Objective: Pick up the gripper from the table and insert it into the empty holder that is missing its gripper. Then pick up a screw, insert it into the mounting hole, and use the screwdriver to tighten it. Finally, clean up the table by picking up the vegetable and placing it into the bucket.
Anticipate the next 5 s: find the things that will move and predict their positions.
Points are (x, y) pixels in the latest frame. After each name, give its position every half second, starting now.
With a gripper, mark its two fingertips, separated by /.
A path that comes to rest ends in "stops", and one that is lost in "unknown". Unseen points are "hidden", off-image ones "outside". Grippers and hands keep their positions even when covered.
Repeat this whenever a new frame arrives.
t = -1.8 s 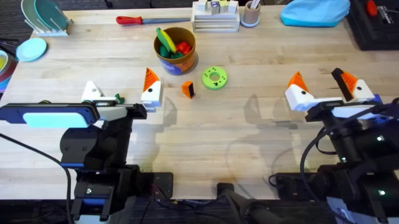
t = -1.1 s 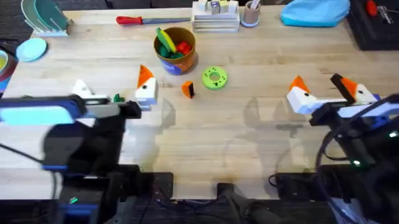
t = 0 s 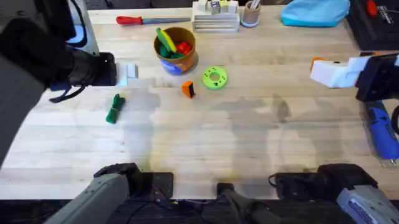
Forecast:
left gripper: (87, 72)/(133, 70) (110, 64)/(156, 72) (133, 55)/(183, 71) (161, 39)/(227, 62) (178, 39)/(244, 77) (175, 73)/(232, 111) (180, 87)/(229, 126) stops
right gripper: (314, 58)/(360, 54) (314, 59)/(360, 54) (313, 59)/(359, 55) (313, 59)/(359, 55) (313, 59)/(359, 55) (313, 59)/(359, 55) (313, 59)/(359, 55) (308, 65)/(351, 58) (301, 73)/(342, 61) (241, 77)/(262, 62) (191, 89)/(206, 67)

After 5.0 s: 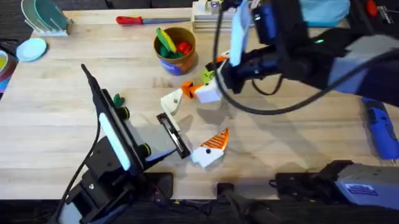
orange gripper finger with black pad: (188, 90) (188, 90) (188, 90) (188, 90) hidden (188, 90) (188, 90) (188, 90) (188, 88) (188, 85) (236, 27)
right gripper: (191, 89)/(206, 67) (188, 88)/(202, 68) (185, 87)/(198, 69) (183, 89)/(195, 73) (183, 98)/(195, 82) (186, 95)/(195, 84) (187, 94)/(193, 86) (187, 93)/(192, 86) (187, 90)/(192, 84) (186, 86)/(192, 81) (237, 24)/(242, 23)

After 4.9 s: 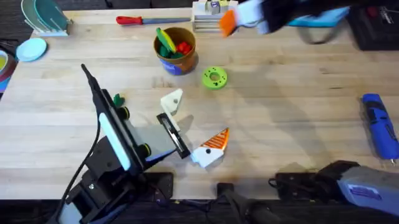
orange gripper finger with black pad: (228, 24) (271, 40) (276, 63) (229, 88) (206, 98) (197, 102) (192, 103) (188, 103) (184, 102) stops
left gripper: (181, 89)/(229, 128) (181, 89)/(229, 128) (181, 89)/(229, 128) (181, 89)/(229, 128) (181, 89)/(229, 128) (181, 88)/(228, 128) (180, 89)/(228, 126) (179, 90)/(227, 123) (178, 91)/(226, 120) (185, 92)/(226, 120) (195, 93)/(226, 120)
right gripper: (228, 21)/(233, 19) (275, 36)/(278, 40) (282, 59)/(284, 66) (236, 82)/(238, 90) (213, 90)/(215, 99) (202, 94)/(206, 102) (197, 95)/(200, 102) (192, 95)/(196, 103) (184, 93)/(188, 102) stops

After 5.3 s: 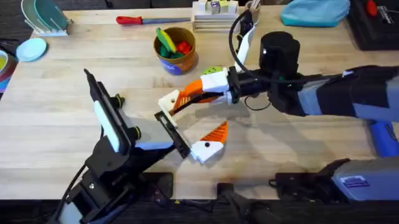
small black screw: hidden hidden (216, 83) (216, 83) hidden hidden hidden hidden hidden (219, 54) hidden
right gripper: (184, 90)/(190, 100) (195, 68)/(201, 79) (209, 57)/(227, 61) (209, 81)/(221, 77) (211, 86)/(220, 81) (212, 86)/(218, 82) (213, 85)/(216, 83) (215, 83)/(218, 81) (217, 67)/(220, 65) (213, 58)/(215, 56) (187, 81)/(189, 78)

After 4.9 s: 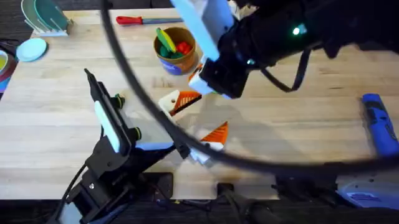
right gripper: (188, 79)/(191, 77) (181, 88)/(183, 86) (172, 94)/(175, 91) (171, 96)/(174, 94) (170, 99)/(173, 96) (170, 100)/(173, 97) (172, 97)/(175, 95) (171, 98)/(174, 96) (170, 103)/(175, 97) (214, 78)/(232, 60) (257, 53)/(290, 22)

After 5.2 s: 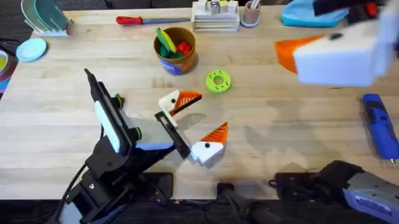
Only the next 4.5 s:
orange gripper finger with black pad: (185, 101) (188, 105) (198, 113) stops
small black screw: (173, 101) (176, 105) (184, 114) stops
blue electric screwdriver: (381, 128) (381, 128) (381, 128) (381, 128) (381, 128) (381, 128) (381, 128) (382, 127) (374, 114) (372, 70)
left gripper: (201, 95)/(227, 121) (204, 97)/(223, 117) (212, 105)/(214, 107) stops
right gripper: (275, 43)/(314, 7) (267, 97)/(291, 66) (254, 116)/(270, 82) (305, 96)/(332, 80) (354, 85)/(387, 83) (369, 107)/(398, 103) (360, 116)/(393, 112) (360, 115)/(390, 114) (359, 101)/(385, 101) (371, 47)/(392, 53)

